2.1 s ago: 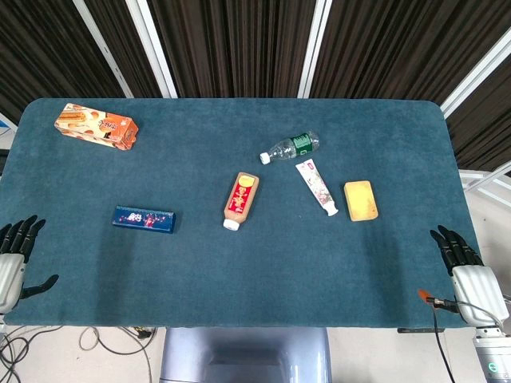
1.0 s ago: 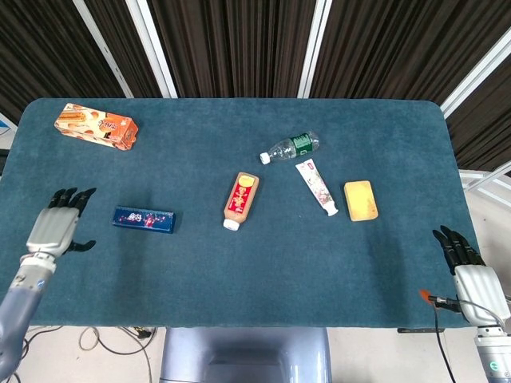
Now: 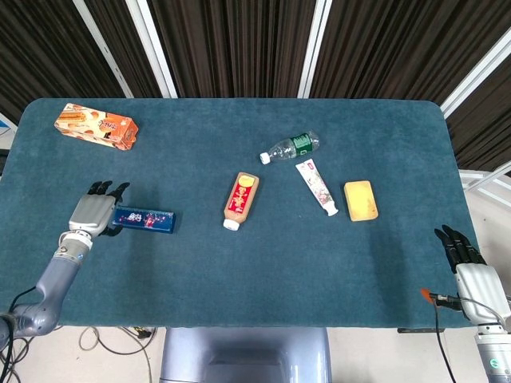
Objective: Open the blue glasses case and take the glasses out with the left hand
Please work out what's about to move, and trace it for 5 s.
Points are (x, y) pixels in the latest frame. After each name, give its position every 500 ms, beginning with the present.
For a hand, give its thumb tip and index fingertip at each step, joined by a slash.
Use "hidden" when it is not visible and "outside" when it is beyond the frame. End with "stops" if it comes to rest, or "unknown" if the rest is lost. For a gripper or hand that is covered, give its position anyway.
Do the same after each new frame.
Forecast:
blue glasses case: (144, 219) (144, 219) (144, 219) (144, 219) (144, 219) (145, 218) (146, 217) (148, 216) (148, 213) stops
left hand: (122, 227)/(129, 184) (126, 227)/(137, 185) (129, 227)/(140, 187) (130, 225)/(141, 188) (131, 224)/(142, 188) (132, 223)/(143, 189) (133, 222)/(143, 190) (135, 220)/(144, 188) (135, 216)/(144, 185) (135, 210)/(144, 182) (137, 202)/(145, 173)

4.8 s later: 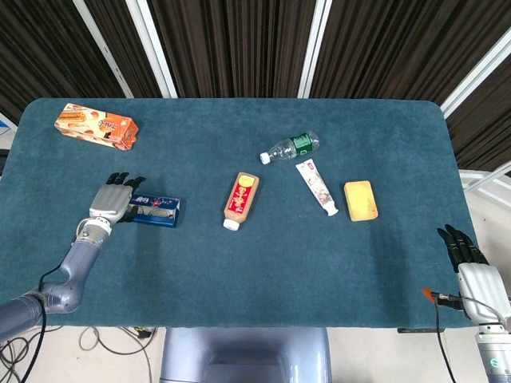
blue glasses case: (148, 211) (149, 210) (150, 205) (151, 202) (151, 201) (147, 205) (140, 217) (143, 233) (150, 238) stops
wire-rimmed glasses: (148, 214) (148, 214) (148, 214) (148, 214) (147, 214) (147, 217) (147, 224) (155, 232) (162, 235) stops
left hand: (137, 207)/(145, 179) (139, 194)/(145, 164) (128, 210)/(135, 176) (121, 224)/(130, 189) (120, 235)/(130, 204) (120, 244)/(129, 216) (127, 255)/(136, 231) (144, 264)/(156, 239) (157, 263)/(167, 239) (167, 259)/(175, 238) (171, 255)/(183, 226)

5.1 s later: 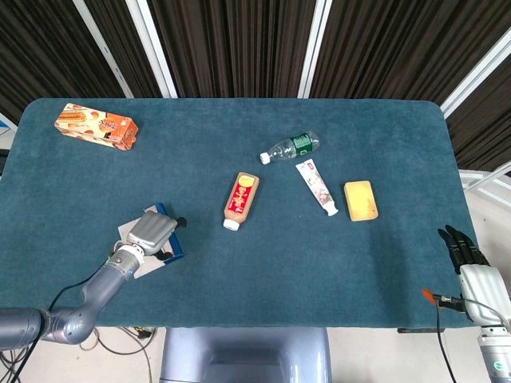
blue glasses case: (151, 239) (151, 239) (153, 238) (159, 234) (165, 230) (167, 229) (167, 229) (165, 231) stops
wire-rimmed glasses: (163, 235) (163, 235) (164, 231) (169, 225) (173, 217) (173, 215) (173, 215) (172, 218) stops
left hand: (171, 255)/(185, 223) (169, 255)/(186, 226) (176, 245)/(191, 215) (180, 231)/(193, 203) (183, 218)/(192, 192) (177, 216)/(185, 191) (162, 221)/(169, 195) (158, 226)/(164, 200) (153, 223)/(160, 199) (165, 218)/(168, 202) (169, 216)/(173, 203)

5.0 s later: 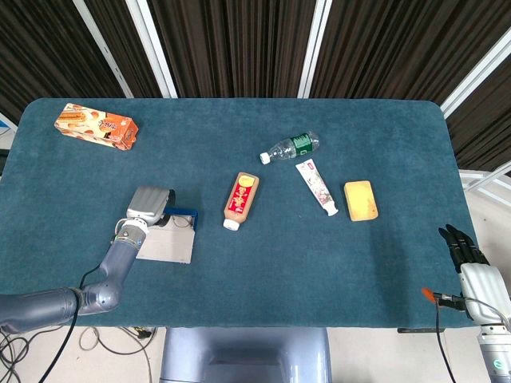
blue glasses case: (166, 234) (166, 234) (164, 234) (159, 230) (149, 227) (144, 227) (142, 226) (139, 227) (136, 226) (133, 222) (134, 218)
wire-rimmed glasses: (170, 220) (170, 220) (169, 220) (164, 216) (154, 214) (149, 214) (146, 213) (144, 218) (134, 238) (128, 248) (127, 251)
left hand: (169, 216)/(173, 203) (169, 215)/(172, 205) (168, 215)/(172, 205) (162, 212)/(166, 201) (152, 210)/(156, 198) (147, 210)/(152, 197) (146, 209)/(150, 196) (144, 210)/(149, 197) (139, 209)/(145, 195) (134, 206)/(138, 188) (129, 214)/(133, 188)

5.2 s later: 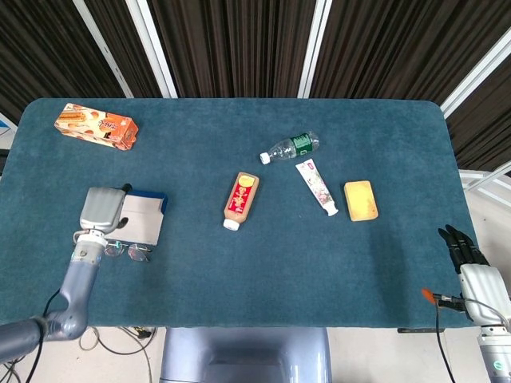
wire-rimmed glasses: (127, 251) (127, 251) (127, 251) (127, 251) (128, 251) (128, 251) (127, 251) (133, 245) (164, 243) (195, 242) (198, 245)
left hand: (127, 219)/(131, 190) (118, 241)/(120, 227) (119, 249)/(121, 239) (125, 249)/(126, 240) (127, 250)/(128, 242) (128, 249)/(129, 243) (128, 249)/(129, 243) (133, 243)/(134, 238) (163, 241)/(165, 235) (192, 241)/(195, 232) (177, 247)/(181, 221)

